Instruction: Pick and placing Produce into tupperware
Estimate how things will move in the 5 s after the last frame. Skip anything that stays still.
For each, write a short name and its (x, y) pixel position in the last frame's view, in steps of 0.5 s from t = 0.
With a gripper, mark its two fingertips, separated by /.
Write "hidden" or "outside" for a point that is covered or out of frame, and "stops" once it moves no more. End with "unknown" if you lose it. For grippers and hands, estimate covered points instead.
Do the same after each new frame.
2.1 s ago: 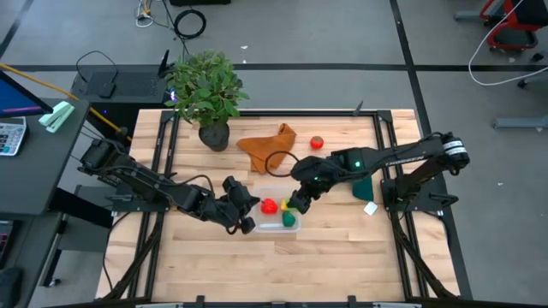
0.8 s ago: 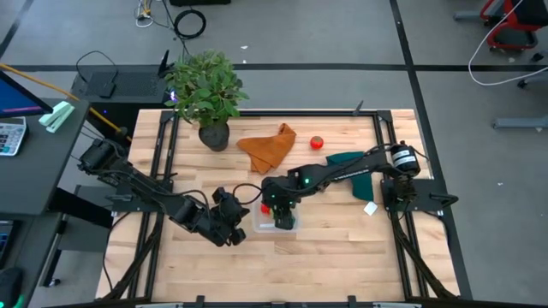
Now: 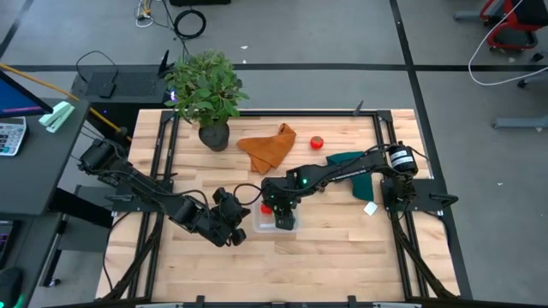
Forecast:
robot's left gripper: (250, 210)/(251, 211) (251, 210)/(251, 210) (251, 210)/(251, 211) (251, 210)/(252, 211) (253, 210)/(254, 210) (254, 208)/(254, 209) (254, 208)/(255, 209) (262, 207)/(263, 208) stops
robot's right gripper: (277, 218)/(278, 208) (278, 218)/(280, 207) (278, 218)/(280, 205) (289, 193)/(292, 180) (306, 174)/(312, 163) (315, 184)/(322, 174) (314, 187)/(322, 178) (310, 187)/(318, 178) (309, 188)/(317, 180) (310, 189)/(316, 183) (305, 187)/(309, 182)

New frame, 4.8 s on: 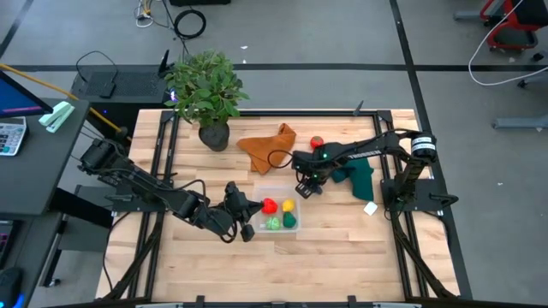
purple toy eggplant: (314, 186) hidden (278, 194) (278, 197) (277, 200) stops
robot's left gripper: (263, 204)/(264, 206) (264, 205)/(264, 205) (264, 205)/(264, 205) (263, 204)/(264, 206) (263, 205)/(264, 205) (263, 205)/(264, 205) (263, 204)/(264, 205) (263, 195)/(264, 196) (261, 177)/(262, 178) (265, 176)/(266, 177) (266, 176)/(267, 177)
robot's right gripper: (309, 189)/(314, 185) (299, 180)/(303, 175) (288, 190)/(291, 184) (279, 200)/(282, 194) (276, 203)/(279, 198) (273, 199)/(278, 192) (285, 195)/(290, 188) (302, 163)/(307, 157) (309, 145)/(316, 139) (312, 142)/(321, 134) (311, 147)/(324, 137)

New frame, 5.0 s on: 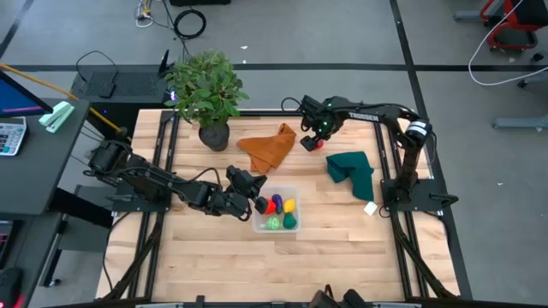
red toy tomato: (317, 142) (317, 142) (317, 142) (309, 145) (301, 148) hidden hidden hidden hidden hidden hidden
robot's left gripper: (266, 176)/(267, 177) (266, 177)/(267, 178) (266, 177)/(267, 178) (266, 177)/(267, 178) (266, 178)/(267, 179) (261, 187)/(262, 189) (260, 195)/(261, 197) (258, 201)/(259, 202) stops
robot's right gripper: (311, 147)/(324, 137) (310, 149)/(322, 140) (311, 148)/(321, 141) (312, 148)/(321, 142) (305, 145)/(313, 138) (296, 167)/(302, 157) (285, 199)/(290, 188) (282, 206)/(287, 195) (281, 208)/(285, 197) (281, 209)/(286, 196) (286, 208)/(290, 195)

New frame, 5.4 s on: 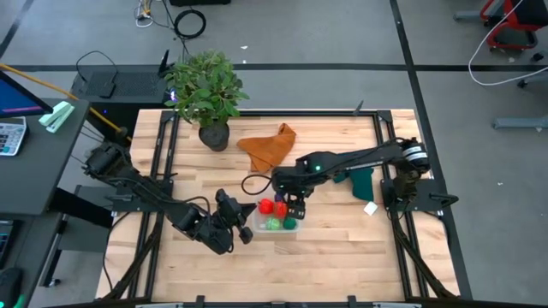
robot's left gripper: (255, 204)/(256, 206) (245, 200)/(246, 201) (220, 198)/(220, 198) (210, 195)/(210, 195) (209, 189)/(209, 189) (219, 175)/(219, 175) (218, 166)/(218, 166) (211, 160)/(211, 161) (206, 159)/(206, 159) (208, 159)/(208, 159) (213, 169)/(213, 169)
robot's right gripper: (292, 206)/(295, 192) (304, 203)/(306, 188) (324, 204)/(328, 190) (339, 192)/(345, 181) (339, 190)/(346, 180) stops

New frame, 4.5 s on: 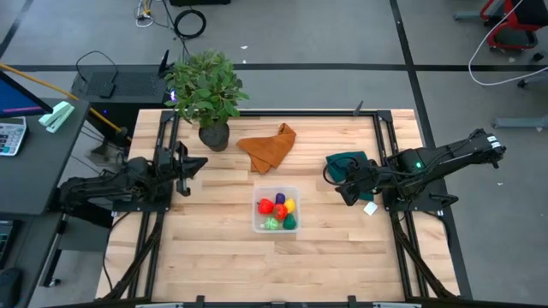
robot's left gripper: (208, 159)/(208, 159) (213, 169)/(213, 169) (214, 176)/(214, 177) stops
robot's right gripper: (337, 188)/(345, 179) (337, 188)/(345, 179) (338, 188)/(346, 179) (351, 176)/(359, 166) (354, 180)/(358, 171) (346, 188)/(346, 178) (341, 186)/(341, 177) (346, 179)/(345, 171) (345, 179)/(343, 171) (346, 181)/(341, 174) (345, 185)/(341, 177)

